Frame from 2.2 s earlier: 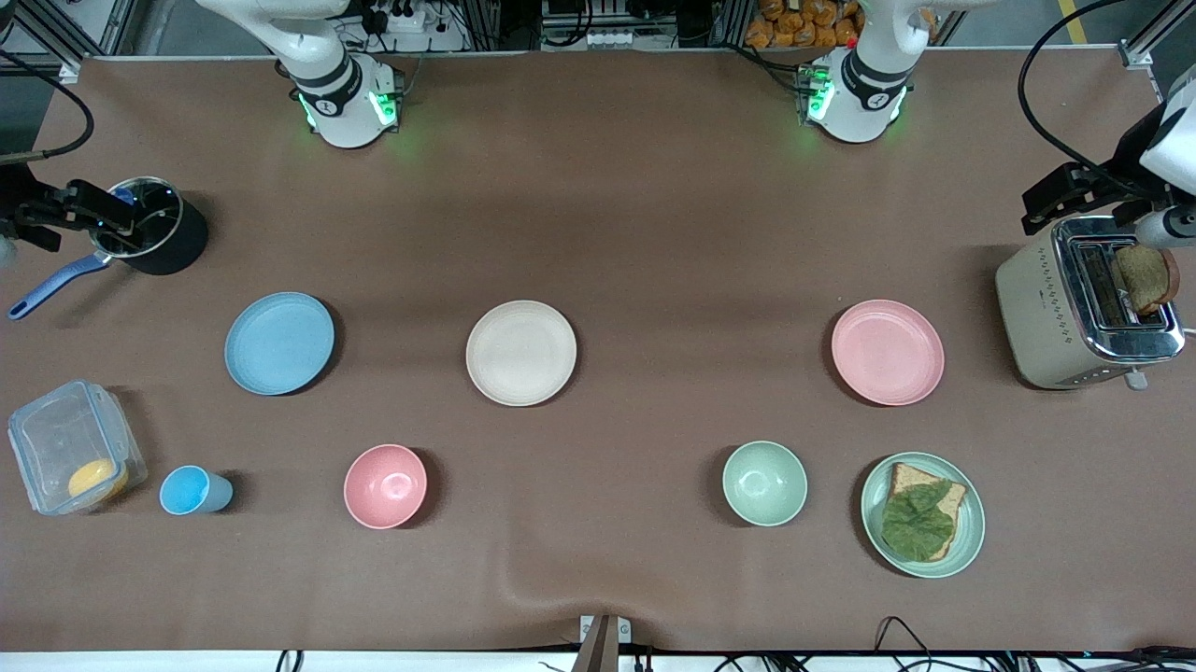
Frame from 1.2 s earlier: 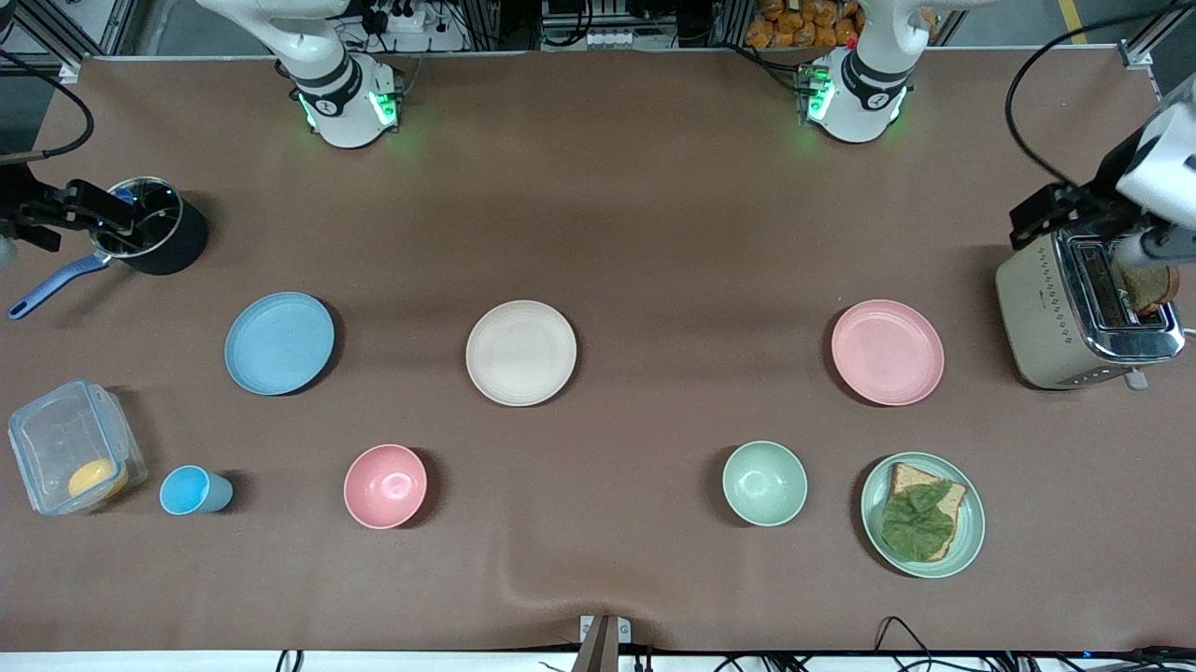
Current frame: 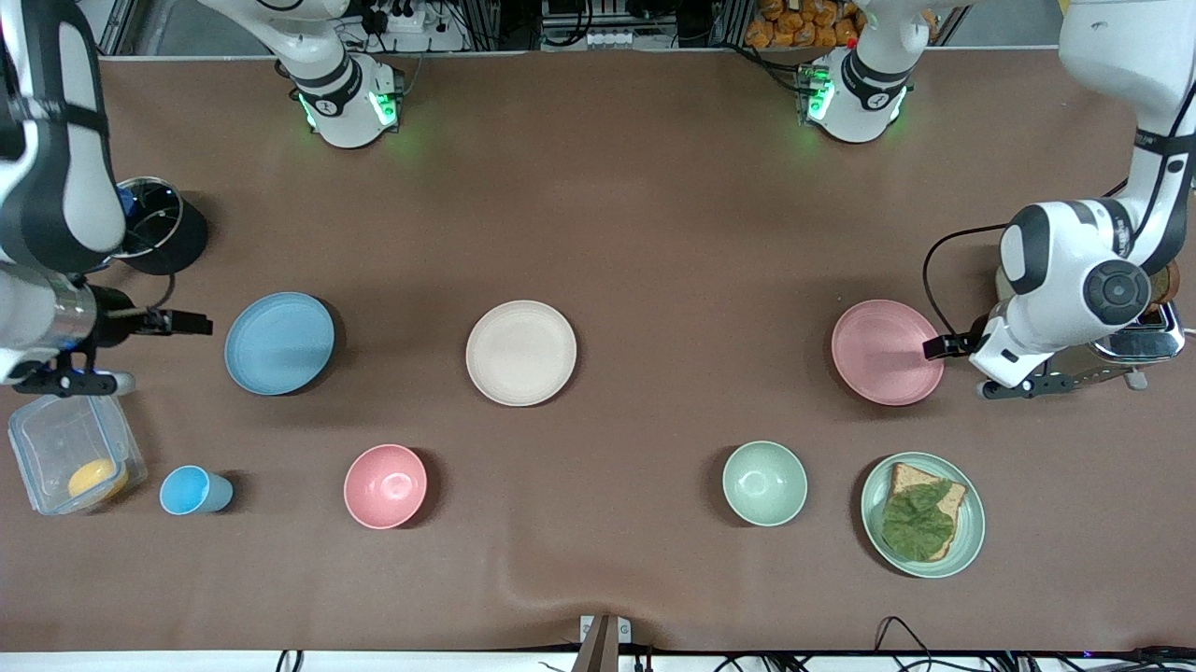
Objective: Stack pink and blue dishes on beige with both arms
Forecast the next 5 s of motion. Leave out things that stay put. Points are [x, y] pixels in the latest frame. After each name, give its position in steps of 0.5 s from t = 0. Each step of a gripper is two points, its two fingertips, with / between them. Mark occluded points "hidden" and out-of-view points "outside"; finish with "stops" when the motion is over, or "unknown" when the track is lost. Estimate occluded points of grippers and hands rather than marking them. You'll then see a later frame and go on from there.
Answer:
blue plate: [280, 343] [280, 343] [280, 343] [283, 343] [287, 348] [278, 344] [263, 332] [257, 331] [250, 329] [245, 329] [237, 324]
pink plate: [888, 351] [888, 351] [888, 351] [886, 362] [876, 377] [869, 379] [865, 377] [864, 373] [862, 370] [860, 367] [855, 364]
robot's left gripper: [931, 356]/[982, 350] [916, 357]/[964, 352] [917, 356]/[954, 351] [930, 358]/[938, 357] [926, 370]/[928, 370] [940, 372]/[943, 372] [931, 372]/[934, 372] [923, 369]/[926, 369] stops
robot's right gripper: [146, 319]/[205, 321] [192, 356]/[240, 360] [191, 354]/[235, 355] [215, 350]/[239, 349] [234, 349]/[236, 349] [226, 340]/[228, 340] [205, 332]/[207, 331] [184, 330]/[186, 330] [177, 331]/[179, 331] [180, 330]/[182, 329] [169, 324]/[171, 323]

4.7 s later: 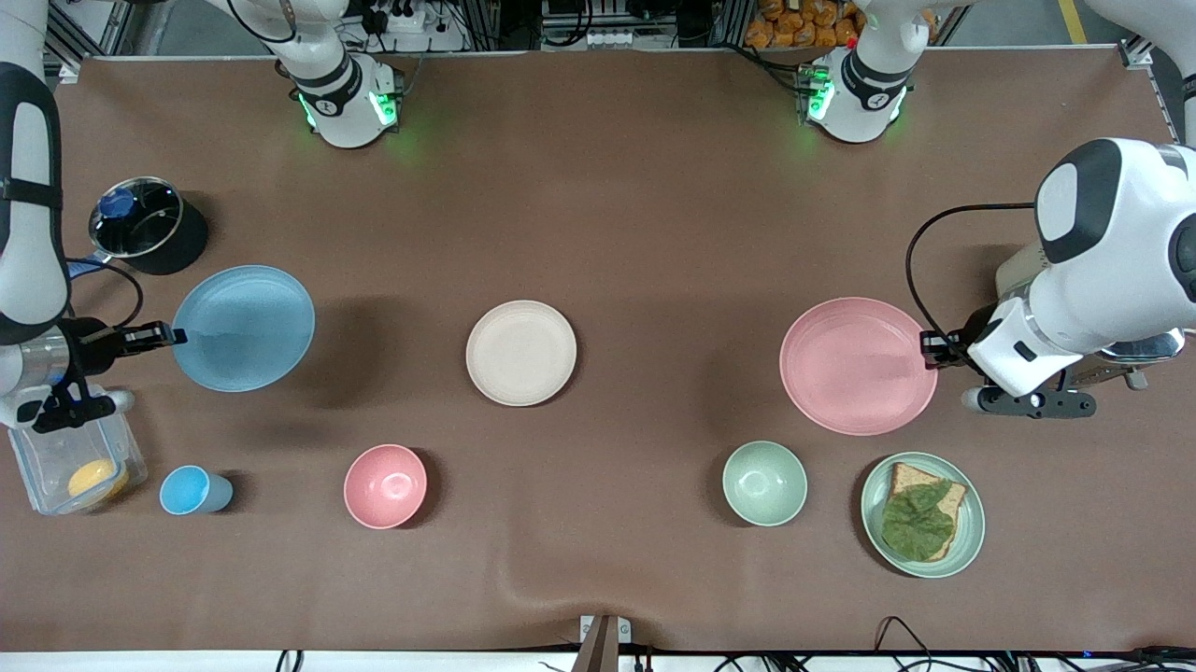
blue plate: [243, 329] [233, 322] [232, 321] [228, 321] [225, 321] [222, 321] [221, 321] [217, 321] [217, 327] [219, 333] [244, 342]
pink plate: [858, 366] [853, 362] [845, 360] [831, 359] [816, 357] [820, 358] [834, 362] [871, 360] [881, 354] stops
robot's left gripper: [929, 362]/[932, 363] [922, 360]/[926, 360] [916, 358]/[919, 358] [898, 354]/[901, 354] [884, 350]/[888, 350] [889, 351]/[892, 351] [901, 356]/[904, 356] [937, 356]/[940, 356] [942, 347]/[944, 347] [949, 346]/[951, 346] [948, 356]/[950, 356]
robot's right gripper: [177, 330]/[179, 330] [165, 323]/[167, 323] [164, 323]/[166, 322] [162, 323]/[164, 322] [157, 322]/[159, 321] [155, 322]/[157, 321] [152, 321]/[155, 321] [149, 321]/[151, 320] [148, 320]/[150, 320] [152, 333]/[154, 332] [189, 348]/[191, 347]

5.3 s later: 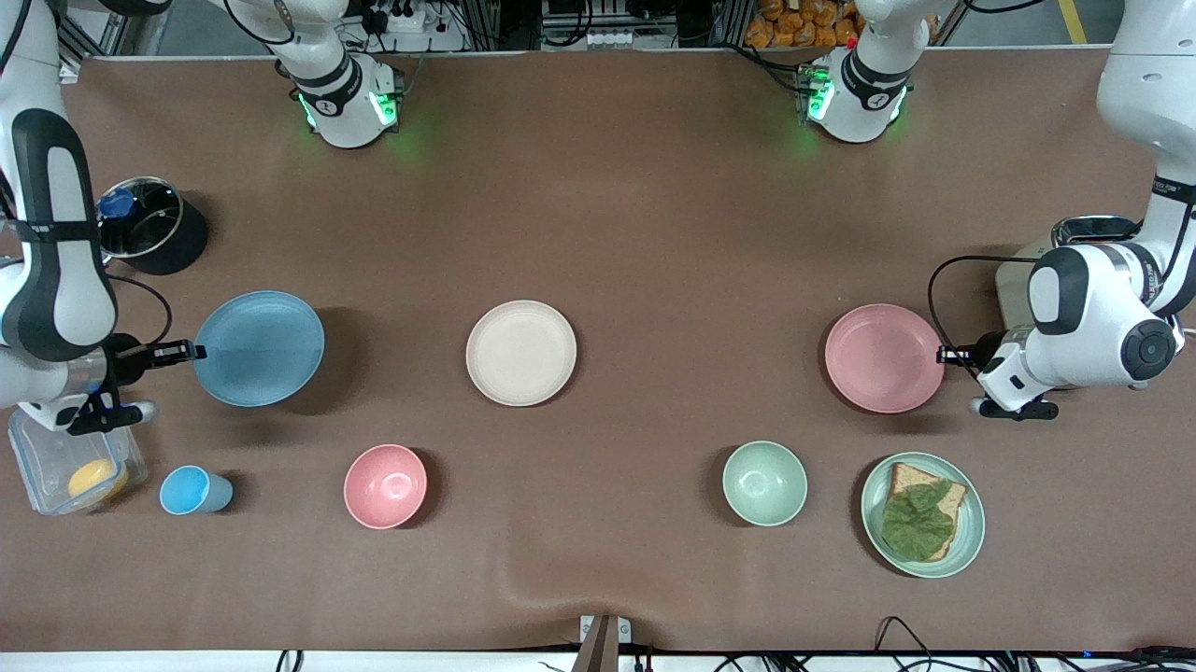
blue plate: [260, 347] [291, 351] stops
robot's left gripper: [939, 358]/[942, 358] [936, 362]/[951, 363] [956, 377]/[1008, 381] [985, 356]/[1052, 364] [1005, 355]/[1080, 366] [990, 361]/[1066, 372] [973, 345]/[1051, 354] [993, 330]/[1076, 336] [1000, 321]/[1083, 324] stops
robot's right gripper: [197, 347]/[199, 347] [238, 349]/[239, 349] [209, 355]/[236, 350] [93, 362]/[151, 349] [58, 334]/[123, 328] [54, 302]/[127, 298] [93, 279]/[166, 276] stops

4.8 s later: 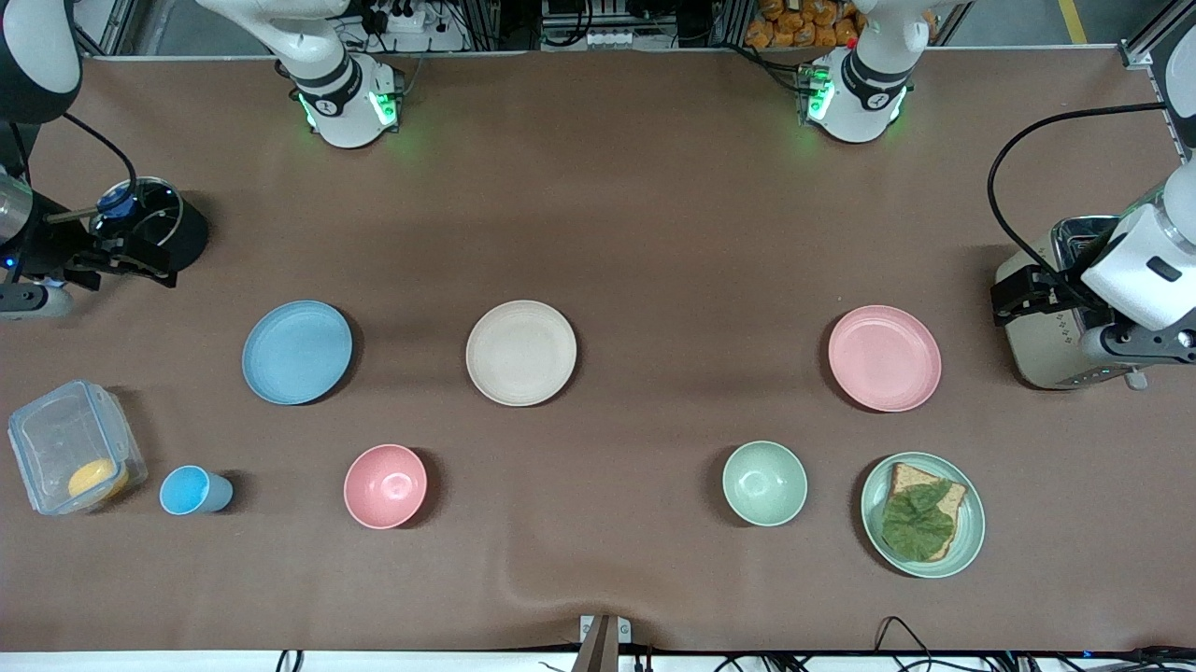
robot's left gripper: [1000, 319]/[1084, 322] [999, 314]/[1081, 317] [1011, 307]/[1095, 309] [1016, 292]/[1100, 294] [1004, 272]/[1087, 276] [1003, 253]/[1090, 258] stops

